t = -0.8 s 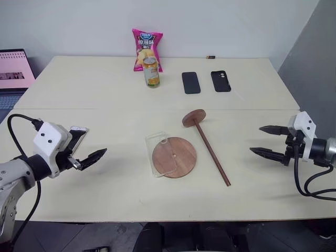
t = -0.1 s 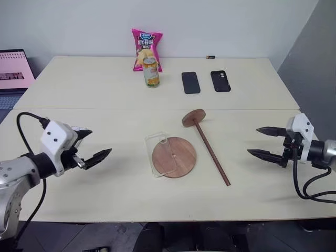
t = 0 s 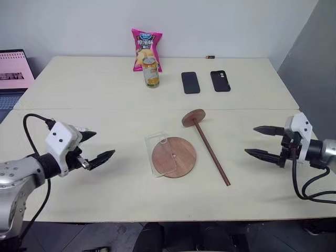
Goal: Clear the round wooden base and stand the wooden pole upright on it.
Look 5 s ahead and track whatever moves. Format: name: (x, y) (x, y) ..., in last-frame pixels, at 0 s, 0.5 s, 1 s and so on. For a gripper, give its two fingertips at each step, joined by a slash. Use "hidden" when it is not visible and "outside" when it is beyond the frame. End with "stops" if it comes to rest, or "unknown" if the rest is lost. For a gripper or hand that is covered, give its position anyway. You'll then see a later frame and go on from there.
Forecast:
clear phone case: (161, 154) (161, 154) (160, 154) (157, 156) (154, 154) (122, 143) (67, 133) (61, 141) (59, 144) stops
left gripper: (97, 133)/(116, 150) (122, 133)/(139, 145) (139, 135)/(154, 142) (146, 136)/(153, 141) (145, 134)/(147, 136) (104, 130)/(105, 131) (41, 131)/(43, 134) (30, 136)/(34, 139) (29, 122)/(48, 127) (88, 136)/(104, 151) (139, 148)/(146, 171)
right gripper: (253, 129)/(244, 150) (235, 132)/(229, 157) (224, 137)/(220, 166) (222, 143)/(220, 173) (220, 141)/(218, 172) (206, 135)/(205, 167) (182, 131)/(185, 165) (181, 132)/(184, 166) (185, 127)/(187, 160) (195, 120)/(188, 145) (198, 122)/(190, 139)

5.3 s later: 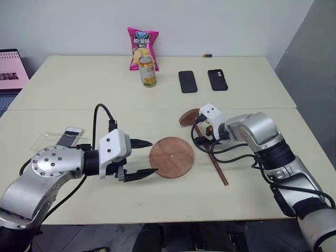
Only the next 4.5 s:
wooden pole with disc top: (204, 139) (202, 133) (191, 104) (173, 73) (164, 100) (163, 108) (165, 111) (166, 114) (165, 116) (165, 113)
left gripper: (153, 144)/(159, 169) (153, 144)/(159, 168) (140, 147)/(147, 169) (123, 156)/(133, 177) (125, 161)/(134, 183) (128, 160)/(136, 183) (129, 158)/(137, 182) (131, 156)/(138, 180) (131, 156)/(139, 180) (131, 152)/(139, 175)
right gripper: (198, 126)/(192, 140) (198, 129)/(195, 132) (187, 105)/(184, 107) (168, 82)/(164, 86) (161, 107)/(157, 111) (160, 115)/(157, 119) (162, 118)/(158, 122) (163, 122)/(159, 125) (162, 124)/(158, 127) (170, 134)/(160, 151)

